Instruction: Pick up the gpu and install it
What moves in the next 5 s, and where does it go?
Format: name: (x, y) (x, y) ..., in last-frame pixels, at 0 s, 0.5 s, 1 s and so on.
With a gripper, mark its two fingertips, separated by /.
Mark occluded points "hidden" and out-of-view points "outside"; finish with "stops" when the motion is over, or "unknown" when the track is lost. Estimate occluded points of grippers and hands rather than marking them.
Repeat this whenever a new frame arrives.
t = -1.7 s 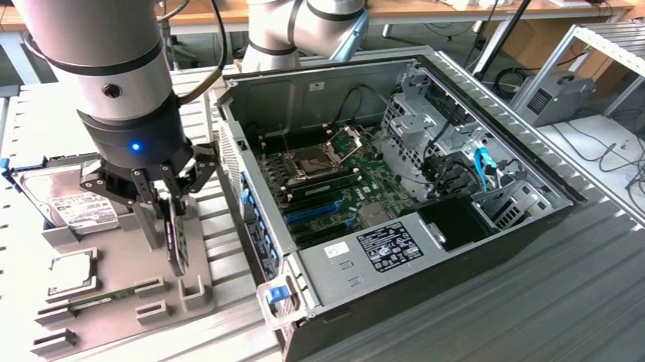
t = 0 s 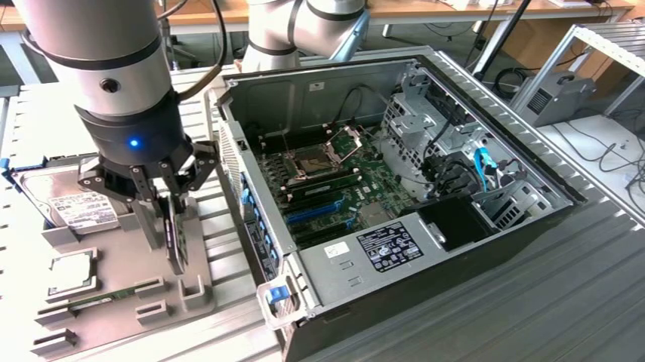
graphics card: (175, 232) (175, 231) (175, 231) (174, 230) (174, 228) (173, 227) (173, 224) (172, 223) stops
gripper: (179, 208)/(164, 211) (178, 207)/(164, 210) (178, 206)/(164, 209) (178, 204)/(163, 207) (177, 203)/(163, 206) (177, 201)/(162, 204) (176, 198)/(161, 201) (175, 197)/(160, 200) (174, 194)/(159, 197) stops

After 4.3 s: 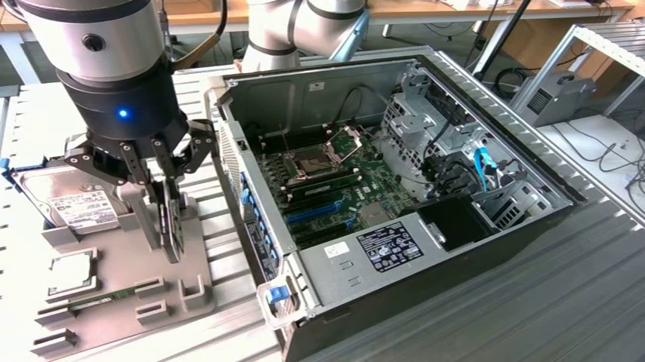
graphics card: (171, 220) (171, 219) (170, 218) (169, 216) (169, 215) (168, 214) (168, 212) (168, 211) stops
gripper: (174, 193)/(159, 196) (174, 192)/(158, 195) (173, 190)/(158, 193) (173, 189)/(158, 192) (173, 188)/(157, 191) (172, 187)/(157, 190) (172, 186)/(156, 189) (171, 184)/(156, 187) stops

